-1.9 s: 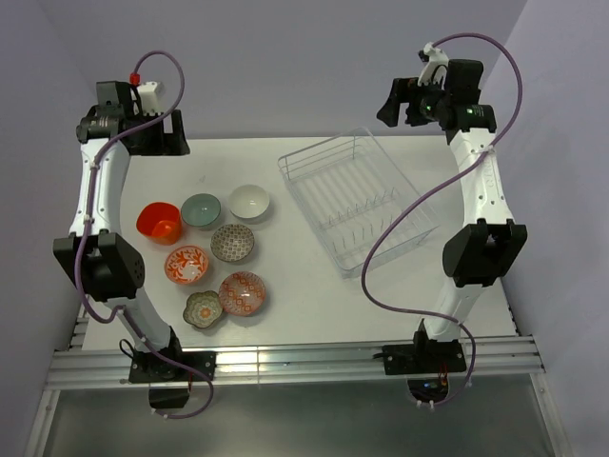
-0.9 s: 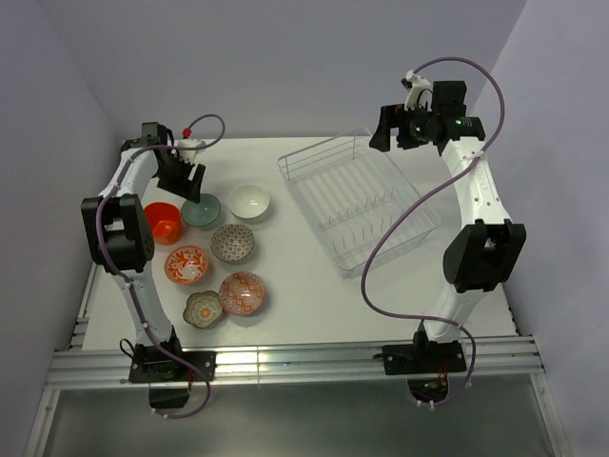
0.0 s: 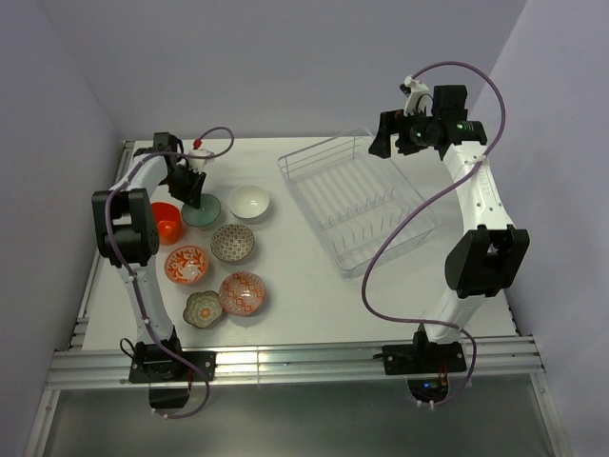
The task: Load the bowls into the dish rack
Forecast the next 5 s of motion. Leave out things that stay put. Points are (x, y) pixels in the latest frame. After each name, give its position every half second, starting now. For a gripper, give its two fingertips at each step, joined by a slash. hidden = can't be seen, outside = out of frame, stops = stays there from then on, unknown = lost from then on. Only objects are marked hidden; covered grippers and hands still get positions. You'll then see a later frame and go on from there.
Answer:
pale green bowl: (201, 211) (208, 179) (242, 172) (276, 179) (290, 164) (297, 147) (304, 148) (305, 144) (309, 144) (318, 145) (330, 148)
robot's left gripper: (194, 205)/(200, 207) (199, 189)/(200, 189) (242, 165)/(242, 165) (277, 185)/(277, 185) (277, 158)/(277, 158) (291, 147)/(292, 147) (298, 146)/(299, 146) (300, 143)/(300, 143) (303, 143)/(303, 143) (304, 142)/(306, 142) (287, 141)/(298, 139)
robot's right gripper: (370, 150)/(395, 144) (369, 149)/(393, 141) (362, 152)/(382, 128) (322, 200)/(325, 164) (320, 169)/(334, 153) (317, 142)/(329, 147) (314, 139)/(326, 148) (313, 138)/(324, 149) (311, 139)/(322, 150) (312, 139)/(321, 148) (331, 144)/(342, 152)

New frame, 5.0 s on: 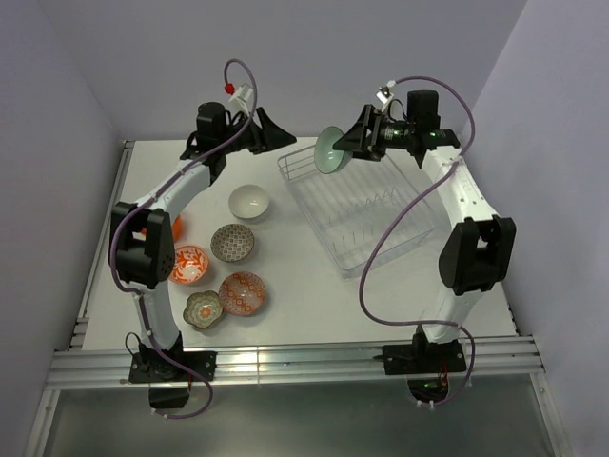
pale green bowl: (333, 150) (343, 178) (354, 205) (364, 233) (362, 238) (357, 240) (353, 242) (351, 245) stops
robot's left gripper: (284, 141)/(295, 138) (234, 133)/(252, 134) (223, 148)/(243, 150) (210, 151)/(235, 151) (200, 156)/(227, 154) (196, 157)/(223, 155) (191, 166)/(219, 163) (190, 175)/(218, 171) (189, 175)/(217, 171) (185, 173)/(213, 176) (208, 232)/(221, 249)
robot's right gripper: (333, 146)/(344, 154) (358, 195)/(377, 190) (356, 219)/(377, 209) (356, 236)/(378, 225) (350, 237)/(373, 226) (346, 240)/(368, 229) (341, 244)/(364, 234) (340, 249)/(363, 242) (335, 256)/(363, 246) (339, 231)/(369, 221) (355, 186)/(387, 176)

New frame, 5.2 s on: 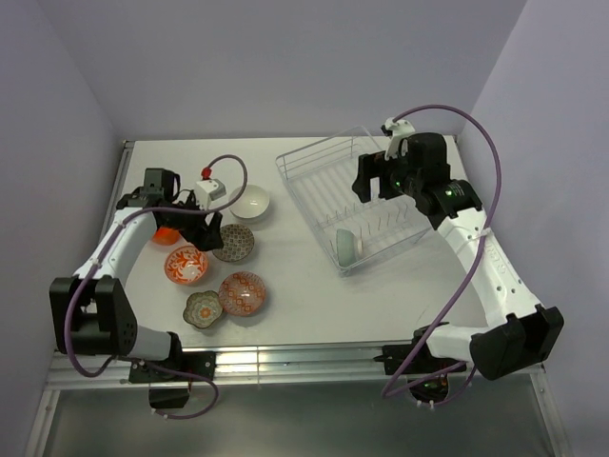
red patterned bowl with blue zigzag outside: (242, 293) (242, 293) (242, 293) (242, 293) (255, 283) (286, 242) (303, 174) (305, 157) (305, 159) stops
robot's left gripper: (209, 230)/(223, 245) (237, 245)/(238, 268) (266, 269)/(255, 290) (258, 275)/(249, 286) (257, 282)/(256, 283) (300, 224)/(300, 225) (297, 158)/(297, 159) (300, 151)/(301, 152) (301, 154)/(302, 154) (303, 158)/(303, 158) (303, 159)/(303, 160)
robot's right gripper: (354, 186)/(385, 177) (353, 193)/(382, 185) (360, 201)/(387, 195) (364, 204)/(391, 198) (366, 202)/(392, 197) (358, 188)/(380, 189) (337, 179)/(355, 185) (316, 173)/(334, 180) (313, 160)/(330, 167) (310, 161)/(325, 166) (310, 162)/(323, 167)

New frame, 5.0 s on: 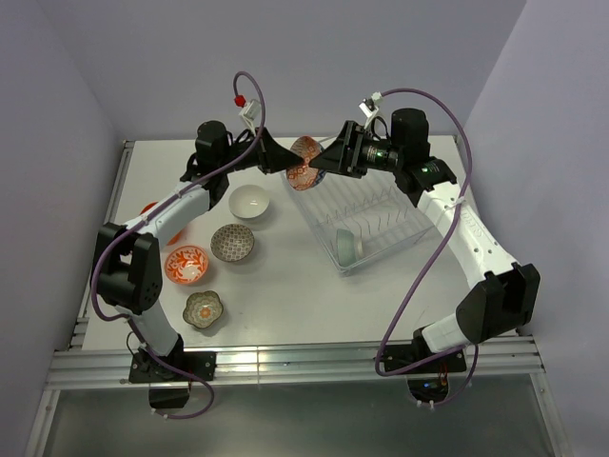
red patterned bowl with blue zigzag outside: (306, 163) (320, 171) (352, 195) (375, 219) (373, 230) (371, 234) (369, 236) (368, 236) (362, 239) stops
robot's left gripper: (303, 159)/(303, 160) (299, 164)/(306, 168) (275, 161)/(291, 171) (272, 170)/(289, 179) (268, 172)/(286, 181) (266, 175)/(285, 184) (263, 175)/(283, 185) (260, 180)/(280, 189) (255, 178)/(275, 188) (251, 177)/(272, 188) (237, 186)/(258, 197)
robot's right gripper: (310, 162)/(323, 167) (317, 166)/(330, 170) (357, 196)/(378, 195) (371, 224)/(394, 219) (365, 231)/(387, 224) (361, 235)/(383, 228) (358, 236)/(382, 233) (355, 239)/(381, 236) (352, 247)/(382, 243) (354, 250)/(380, 239) (349, 238)/(374, 227)

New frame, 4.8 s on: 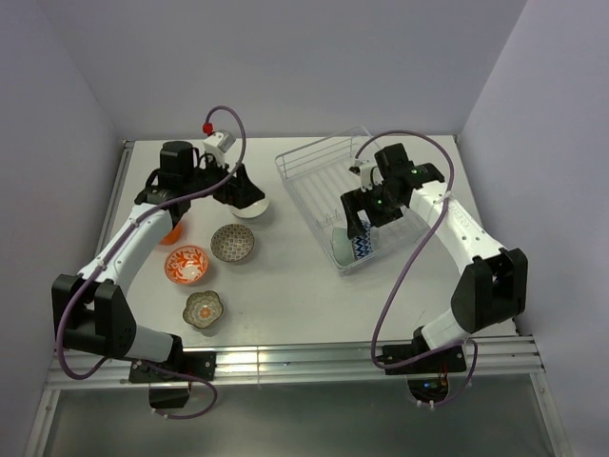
orange and white floral bowl: (187, 266) (187, 266) (187, 266) (187, 266) (187, 266) (185, 259) (220, 203) (283, 182) (307, 171) (316, 170) (317, 169)
robot's left gripper: (242, 184)/(264, 194) (212, 206)/(231, 223) (162, 245)/(185, 254) (157, 261)/(180, 266) (174, 267)/(183, 268) (176, 260)/(177, 260) (209, 184)/(210, 185) (284, 172)/(285, 173) (305, 161)/(306, 162) (315, 162)/(315, 163) (316, 163)/(317, 163)
robot's right gripper: (350, 237)/(375, 226) (348, 232)/(373, 221) (346, 196)/(372, 185) (355, 177)/(379, 172) (351, 176)/(374, 172) (350, 175)/(372, 172) (342, 173)/(362, 171) (339, 178)/(359, 175) (325, 176)/(346, 178) (317, 170)/(335, 175) (316, 169)/(331, 174)

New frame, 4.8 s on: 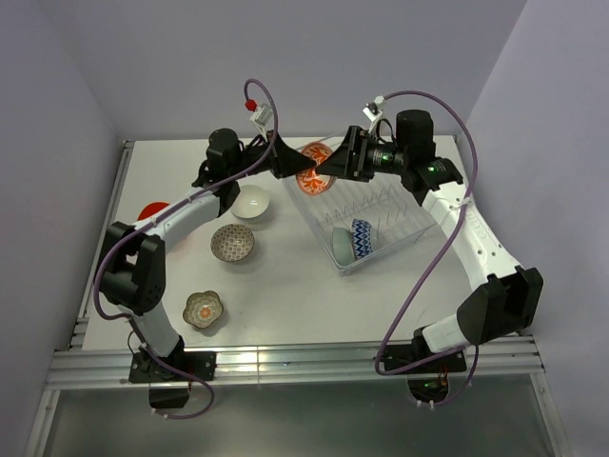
orange and white floral bowl: (316, 169) (318, 170) (319, 170) (319, 171) (319, 171) (324, 170) (352, 171) (379, 199) (392, 217) (387, 222) (381, 227)
robot's left gripper: (315, 162)/(316, 162) (317, 162)/(317, 163) (318, 164)/(318, 164) (317, 165)/(318, 166) (318, 165)/(318, 165) (316, 165)/(319, 166) (286, 155)/(299, 160) (242, 130)/(266, 136) (227, 141)/(251, 142) stops
robot's right gripper: (317, 169)/(331, 173) (317, 168)/(331, 175) (321, 167)/(335, 175) (324, 166)/(337, 174) (323, 168)/(335, 175) (324, 168)/(335, 176) (353, 166)/(366, 168) (378, 208)/(400, 204) (384, 216)/(407, 212) (375, 221)/(398, 215) (372, 226)/(394, 220)

